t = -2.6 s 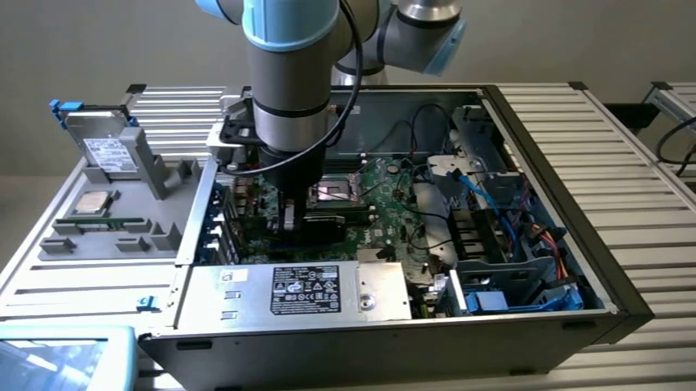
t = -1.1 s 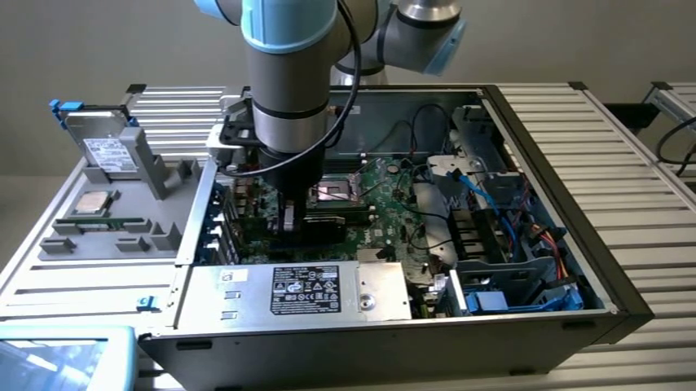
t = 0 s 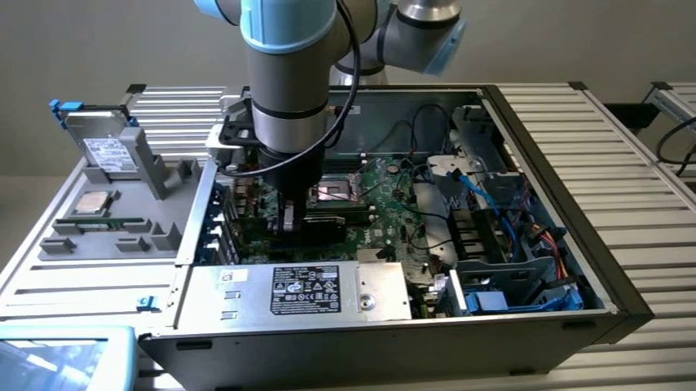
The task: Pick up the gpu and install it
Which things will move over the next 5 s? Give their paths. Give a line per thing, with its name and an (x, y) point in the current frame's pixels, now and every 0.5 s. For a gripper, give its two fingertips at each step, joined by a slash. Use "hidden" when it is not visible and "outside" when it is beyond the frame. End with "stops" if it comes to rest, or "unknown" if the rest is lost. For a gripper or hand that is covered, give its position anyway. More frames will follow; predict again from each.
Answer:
gripper: (296, 232)/(295, 242) (296, 231)/(295, 242) (296, 230)/(294, 243) (297, 229)/(296, 242) (297, 229)/(296, 243) (298, 227)/(296, 245) (299, 218)/(297, 236) (298, 207)/(296, 225) (297, 197)/(294, 215) (295, 189)/(292, 206) (294, 187)/(292, 205)

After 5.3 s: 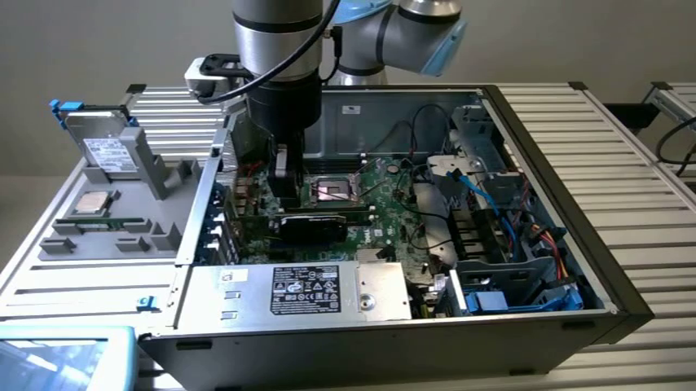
gripper: (294, 187)/(292, 205) (294, 187)/(292, 205) (294, 193)/(293, 200) (294, 197)/(294, 198) (287, 198)/(286, 199) (284, 201)/(284, 202) (285, 206)/(285, 207) (286, 211)/(286, 212) stops

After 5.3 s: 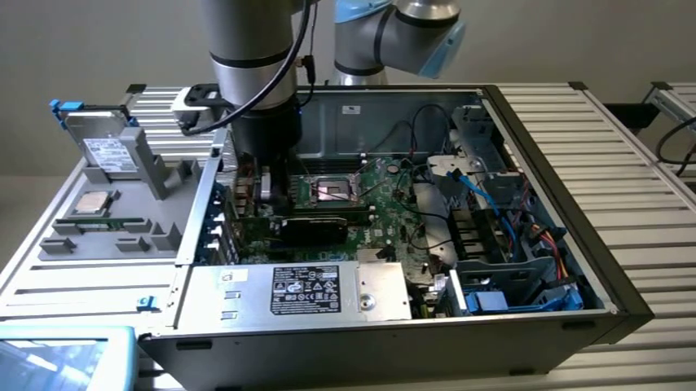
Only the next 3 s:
gripper: (285, 210)/(285, 211) (294, 209)/(294, 210) (308, 210)/(308, 211) (309, 214)/(309, 215) (309, 217)/(309, 218) (308, 208)/(308, 209) (303, 200)/(303, 201)

